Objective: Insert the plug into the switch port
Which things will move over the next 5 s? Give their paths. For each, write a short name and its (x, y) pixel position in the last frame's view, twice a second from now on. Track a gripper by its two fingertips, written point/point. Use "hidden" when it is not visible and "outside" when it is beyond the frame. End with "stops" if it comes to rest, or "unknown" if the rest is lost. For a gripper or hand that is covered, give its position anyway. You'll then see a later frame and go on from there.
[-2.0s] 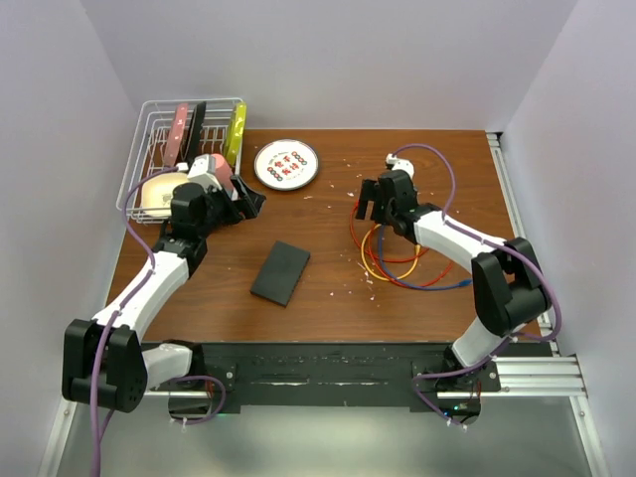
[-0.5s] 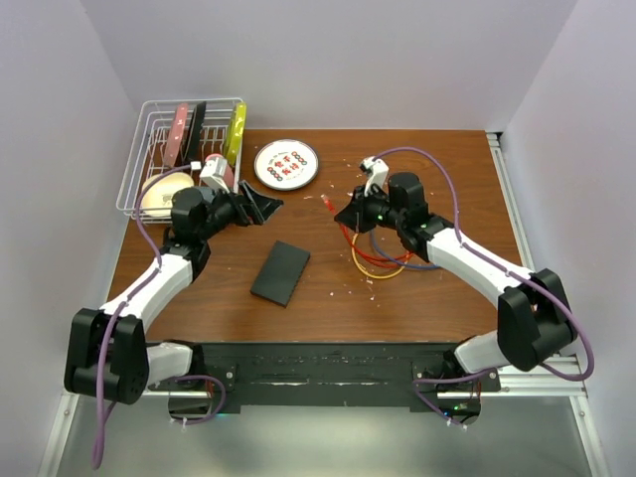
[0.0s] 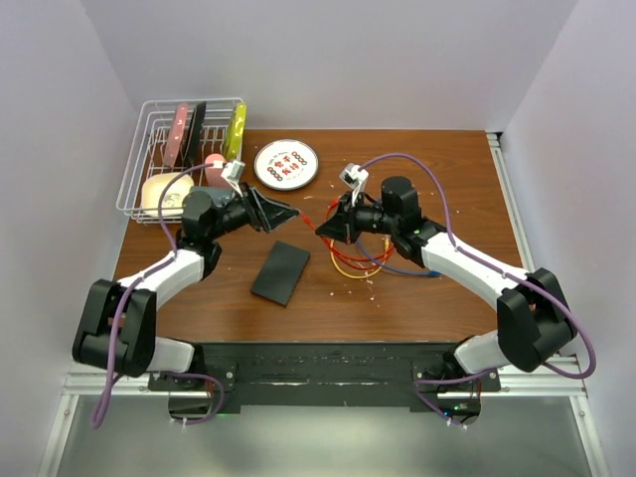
red network cable: (352, 242) (353, 243) (353, 243) (353, 243) (353, 242) (353, 242) (353, 243) (353, 244) (353, 245) (355, 250) (360, 257)
robot's left gripper: (289, 206)/(297, 211) (304, 210)/(305, 211) (307, 210)/(307, 210) (307, 210)/(307, 210) (306, 210)/(307, 210) (306, 210)/(307, 210) (307, 210)/(307, 210) (306, 210)/(307, 211) (305, 210)/(307, 213) (276, 191)/(293, 201) (253, 198)/(278, 201)
robot's right gripper: (316, 231)/(316, 231) (314, 232)/(314, 232) (307, 232)/(312, 225) (304, 228)/(308, 224) (312, 219)/(315, 215) (310, 221)/(312, 217) (308, 221)/(310, 218) (306, 223)/(306, 222) (307, 225)/(307, 225) (321, 228)/(321, 228) (326, 242)/(326, 242)

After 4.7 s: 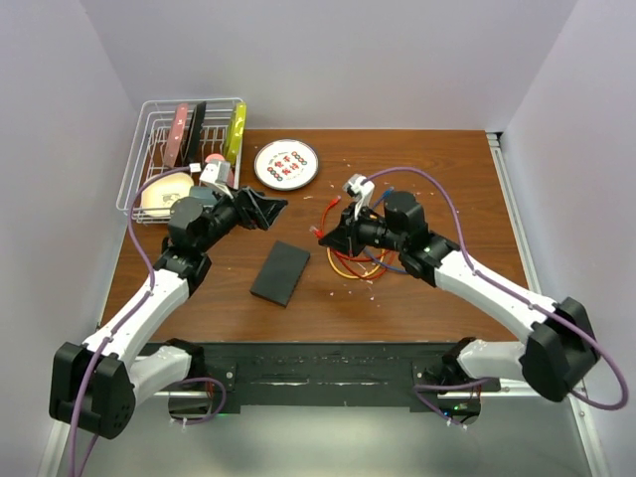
red network cable: (358, 253) (361, 260) (362, 264) (361, 269) (359, 279) (356, 285) (352, 285) stops
robot's left gripper: (264, 194)/(285, 200) (250, 199)/(275, 201) (253, 209)/(277, 210) (254, 225)/(277, 225) (258, 255)/(275, 253) (258, 261)/(273, 259) (259, 262)/(273, 260) (261, 262)/(273, 260) stops
robot's right gripper: (321, 239)/(322, 239) (325, 255)/(326, 254) (323, 260)/(324, 260) (320, 268)/(320, 268) (321, 288)/(321, 288) (313, 307)/(313, 307) (309, 302)/(309, 302) (305, 300)/(305, 299) stops

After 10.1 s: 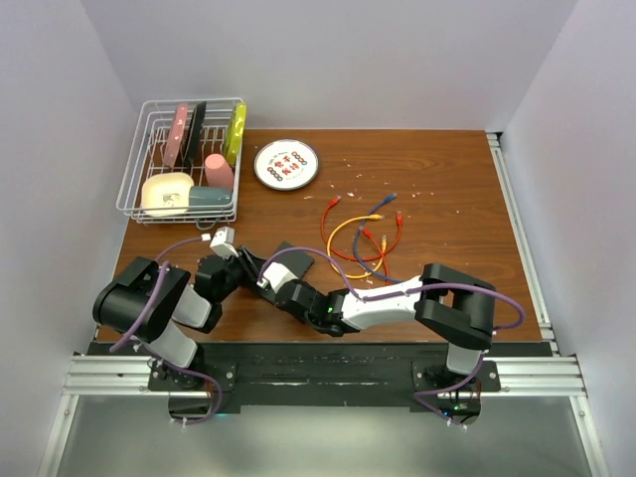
yellow network cable: (357, 248) (357, 248) (357, 248) (357, 248) (357, 248) (357, 248) (361, 236) (361, 235) (347, 235) (334, 251) (330, 256)
blue network cable: (383, 248) (383, 248) (383, 248) (383, 248) (383, 248) (383, 248) (375, 241) (379, 239) (383, 236) stops
robot's left gripper: (269, 265)/(275, 264) (261, 266)/(277, 264) (256, 269)/(277, 266) (251, 241)/(273, 241) (252, 245)/(273, 245) (254, 249)/(275, 249) (255, 250)/(275, 251) (254, 253)/(275, 253) (266, 243)/(284, 245) (287, 235)/(301, 238) (291, 225)/(305, 225)
robot's right gripper: (297, 298)/(297, 297) (294, 300)/(297, 297) (286, 300)/(312, 277) (306, 247)/(337, 235) (317, 235)/(342, 231) (329, 233)/(347, 234) (332, 220)/(332, 220) (341, 224)/(341, 224) (327, 240)/(327, 240) (317, 255)/(317, 255) (314, 263)/(314, 263)

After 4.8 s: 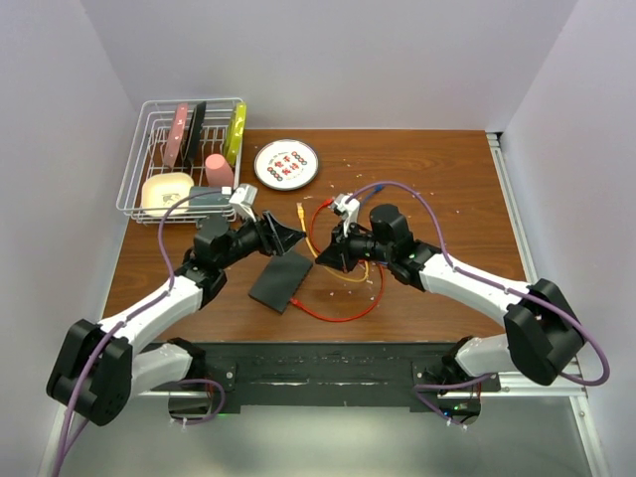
yellow network cable: (331, 254) (329, 259) (327, 264) (324, 264) (321, 264) (319, 265) (318, 266) (326, 265) stops
robot's left gripper: (292, 230)/(305, 233) (293, 219)/(304, 219) (301, 222)/(302, 222) (304, 231)/(305, 231) (302, 227)/(303, 228) (301, 230)/(302, 232) (297, 226)/(302, 234) (273, 211)/(291, 218) (289, 222)/(302, 226) (302, 224)/(305, 225) (294, 219)/(296, 220)
robot's right gripper: (316, 259)/(316, 259) (312, 269)/(312, 269) (309, 269)/(313, 265) (288, 258)/(295, 247) (288, 254)/(293, 243) (288, 253)/(293, 245) (290, 251)/(290, 251) (302, 244)/(302, 244) (302, 247)/(302, 247) (301, 249)/(301, 249) (298, 254)/(308, 247)

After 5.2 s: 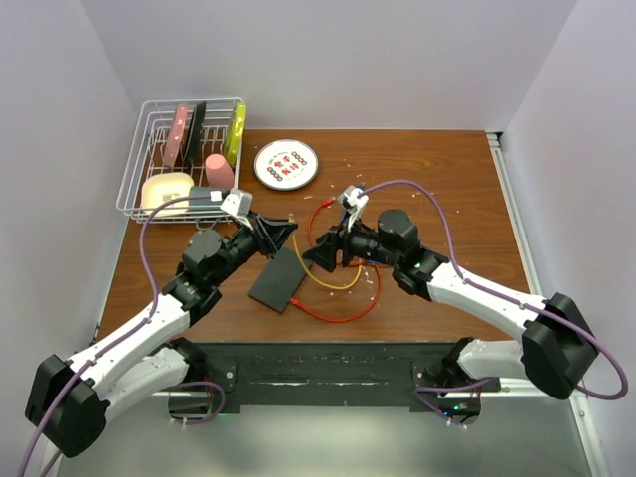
red network cable: (348, 237) (346, 238) (345, 239) (343, 240) (342, 242) (342, 243) (343, 246) (343, 248) (344, 250) stops
yellow network cable: (325, 261) (326, 265) (325, 266) (323, 267) (323, 268) (323, 269) (326, 283) (332, 287) (355, 290) (359, 299) (353, 303)
robot's left gripper: (293, 221)/(296, 223) (303, 231)/(305, 234) (305, 241)/(307, 244) (308, 245)/(309, 249) (309, 245)/(309, 248) (310, 245)/(311, 249) (309, 238)/(312, 253) (282, 216)/(302, 240) (270, 226)/(298, 236) (252, 241)/(277, 241) (259, 257)/(279, 256)
robot's right gripper: (303, 255)/(315, 241) (298, 258)/(302, 241) (303, 258)/(306, 245) (304, 260)/(306, 249) (305, 260)/(305, 256) (305, 260)/(305, 259) (305, 259)/(305, 259) (314, 253)/(314, 253) (333, 255)/(333, 255) (319, 290)/(319, 290) (319, 297)/(319, 297)

